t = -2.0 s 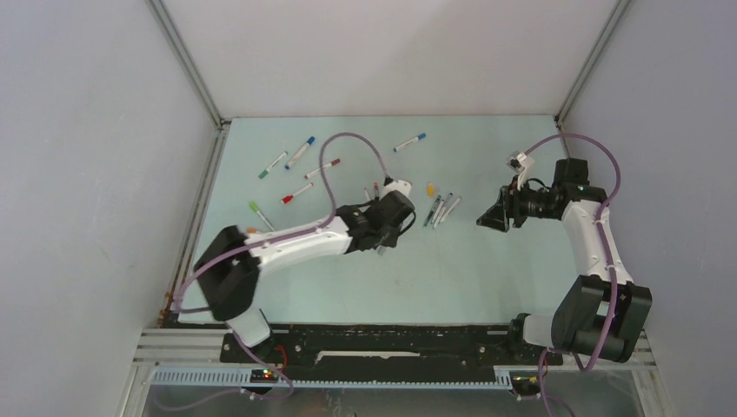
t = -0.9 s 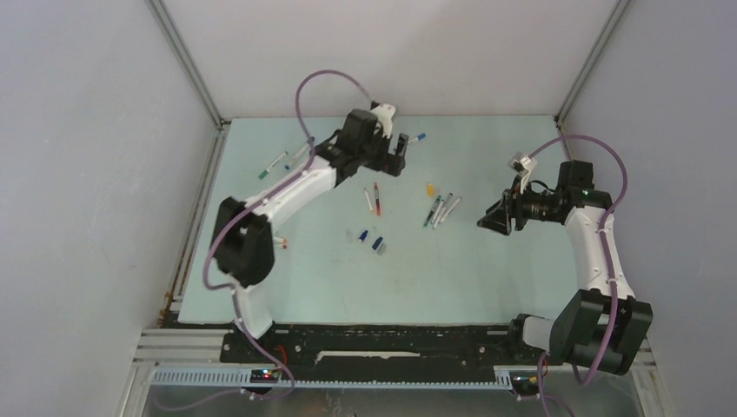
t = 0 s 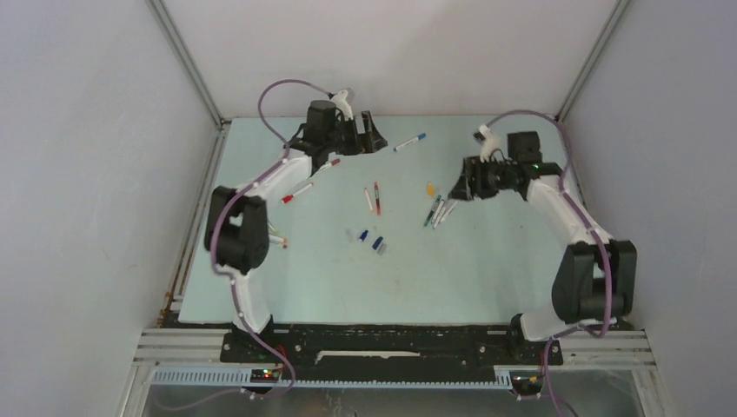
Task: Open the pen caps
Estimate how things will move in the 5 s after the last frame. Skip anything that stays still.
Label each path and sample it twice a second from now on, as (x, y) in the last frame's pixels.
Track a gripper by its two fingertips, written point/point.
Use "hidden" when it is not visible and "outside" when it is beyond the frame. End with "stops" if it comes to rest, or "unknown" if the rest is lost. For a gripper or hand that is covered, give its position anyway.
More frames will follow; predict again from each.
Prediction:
white marker with blue tip: (408, 143) (408, 143) (408, 143) (410, 144) (414, 148) (419, 149) (419, 149) (419, 149) (419, 149) (422, 150) (446, 163)
light blue pen cap: (421, 136) hidden hidden hidden hidden (405, 140) (403, 143) (403, 143) (403, 143) (407, 143) (432, 154)
robot's left gripper: (362, 145)/(385, 143) (320, 176)/(348, 178) (311, 192)/(340, 193) (311, 192)/(339, 192) stops
robot's right gripper: (449, 196)/(462, 194) (411, 132)/(415, 135) (404, 129)/(404, 129) (404, 139)/(404, 139) (410, 146)/(410, 146) (416, 138)/(416, 138) (424, 125)/(440, 114) (423, 155)/(435, 144) (423, 151)/(430, 143) (426, 155)/(430, 150) (430, 155)/(430, 154)

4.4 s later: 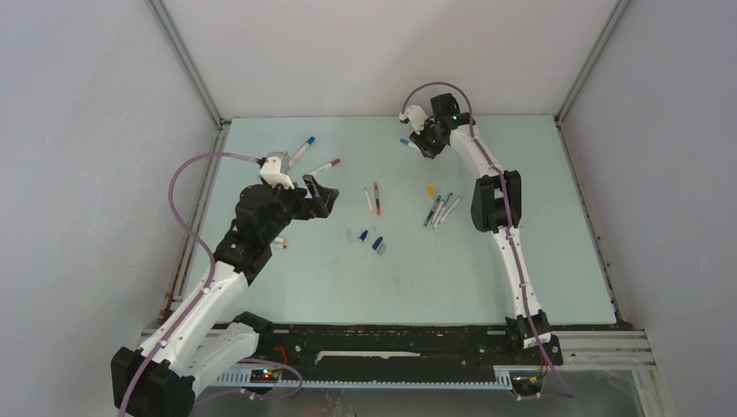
white marker with blue tip: (419, 149) (443, 162) (467, 175) (483, 188) (488, 196) (487, 197) (477, 208) (457, 226) hidden hidden hidden
light blue pen cap: (404, 142) (429, 152) (454, 163) (469, 175) (474, 182) (473, 183) (462, 194) (439, 213) hidden hidden hidden
robot's left gripper: (308, 190)/(336, 190) (307, 189)/(335, 190) (310, 195)/(336, 196) (311, 198)/(335, 200) (312, 201)/(336, 203) (323, 205)/(344, 204) (358, 222)/(375, 224) (387, 230)/(401, 227) (407, 241)/(415, 229) (414, 246)/(424, 237) (413, 258)/(422, 252)
robot's right gripper: (426, 155)/(430, 149) (429, 154)/(429, 153) (467, 175)/(468, 174) (495, 203)/(497, 202) (491, 200)/(496, 198) (488, 200)/(491, 198) (487, 210)/(487, 210) (461, 223)/(461, 223) (437, 243)/(437, 243) (432, 244)/(432, 244) (429, 245)/(429, 245)

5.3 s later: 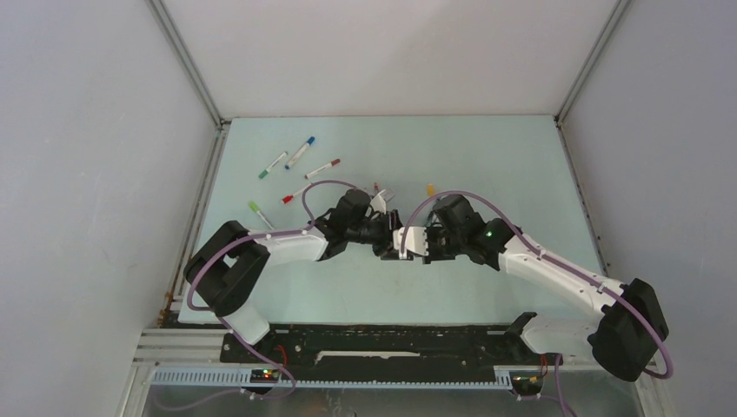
white marker with blue tip: hidden hidden (416, 230) (414, 215) (416, 206) (423, 208) (438, 206) (448, 207) (446, 213) (447, 209) (468, 175)
robot's left gripper: (414, 257)/(422, 253) (419, 256)/(419, 256) (417, 244)/(417, 244) (408, 216)/(409, 216) (414, 214)/(415, 214) (430, 214)/(431, 215) (423, 208)/(448, 221) (394, 208)/(414, 222) (430, 233)/(444, 245) (444, 245)/(444, 245) (445, 252)/(445, 253)
robot's right gripper: (426, 247)/(426, 247) (426, 250)/(426, 249) (451, 240)/(454, 226) (457, 194)/(473, 182) (439, 190)/(441, 197) (428, 195)/(430, 203) (432, 195)/(432, 196) (441, 203)/(441, 203) (436, 211)/(436, 211) (434, 214)/(434, 214) (464, 161)/(464, 160)

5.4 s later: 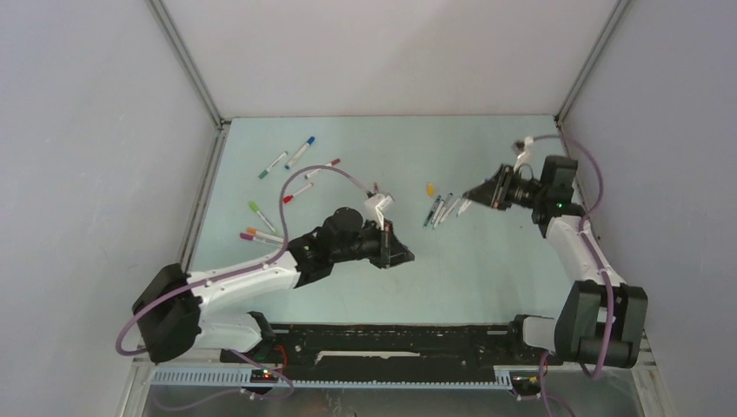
white marker with blue tip: (468, 200) (468, 209) (469, 218) (463, 214) (457, 210) stops
robot's left gripper: (412, 255)/(412, 256) (384, 245)/(385, 245) (383, 244)/(383, 244) (383, 248)/(383, 248) (401, 253)/(401, 253) (396, 260)/(399, 261) (391, 258)/(399, 262) (380, 234)/(401, 241) (304, 222)/(336, 216) (266, 218)/(292, 201) (260, 213)/(283, 199)
robot's right gripper: (464, 194)/(465, 194) (463, 217)/(465, 218) (465, 213)/(468, 216) (466, 208)/(472, 214) (473, 199)/(480, 197) (478, 204)/(485, 203) (478, 204)/(485, 203) (478, 206)/(485, 204) (477, 208)/(488, 201) stops

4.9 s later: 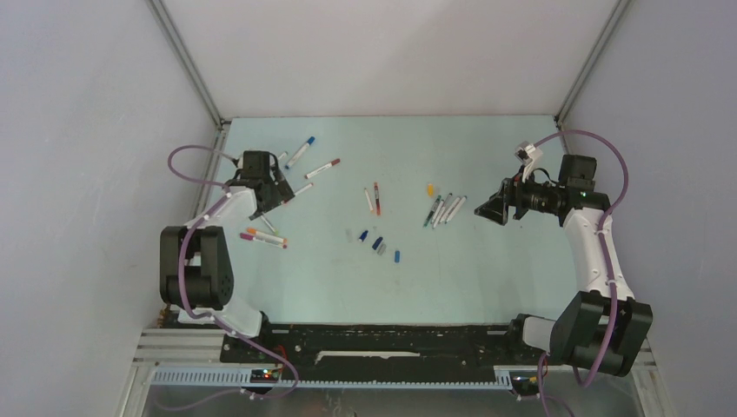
white marker with lime green tip: (264, 219) (264, 219) (264, 219) (265, 218) (267, 211) (287, 206) (323, 205) (369, 205) (410, 205) (418, 203) (428, 207)
lime green pen cap: hidden hidden hidden hidden hidden hidden (318, 182) (363, 180) (405, 178) (412, 177) (422, 180)
robot's left gripper: (262, 212)/(286, 198) (262, 224)/(274, 216) (265, 220)/(271, 216) (266, 219)/(269, 217) (266, 211)/(266, 211) (276, 207)/(277, 206) (323, 207)/(323, 207) (377, 206)/(378, 206) (412, 207)/(413, 207) (422, 206)/(422, 206) (412, 205)/(426, 207)
robot's right gripper: (476, 210)/(489, 199) (476, 210)/(489, 199) (476, 209)/(490, 198) (478, 209)/(491, 198) (479, 208)/(492, 197) (478, 213)/(488, 199) (453, 237)/(458, 218) (426, 237)/(431, 220) (419, 229)/(425, 221) (415, 226)/(417, 223) (421, 226)/(421, 226)

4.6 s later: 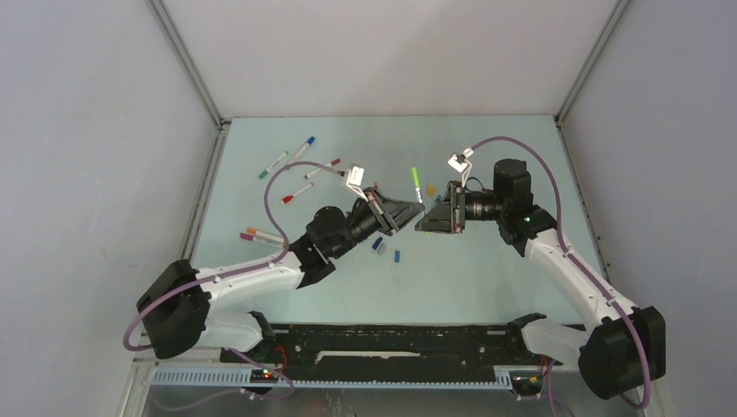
white marker with lime green tip: (420, 203) (432, 208) (440, 224) (440, 225) (440, 225) (443, 226) (455, 225) (471, 217) (482, 209) (469, 202) (470, 224)
lime green pen cap: (415, 176) (425, 182) (428, 204) hidden hidden hidden hidden hidden hidden hidden hidden
robot's left gripper: (422, 205)/(423, 205) (401, 201)/(419, 205) (399, 200)/(419, 202) (420, 201)/(439, 199) (428, 205)/(435, 203) (437, 204)/(437, 204) (447, 198)/(448, 198) (380, 116)/(380, 116) (374, 202)/(375, 202) (371, 223)/(371, 223) (369, 230)/(369, 230)
robot's right gripper: (415, 226)/(416, 225) (427, 228)/(427, 228) (440, 239)/(440, 239) (440, 241)/(441, 241) (440, 241)/(441, 241) (441, 242)/(446, 230) (443, 231)/(443, 230) (447, 233)/(447, 232) (475, 215)/(476, 215) (466, 213)/(467, 212) (477, 235)/(477, 234)

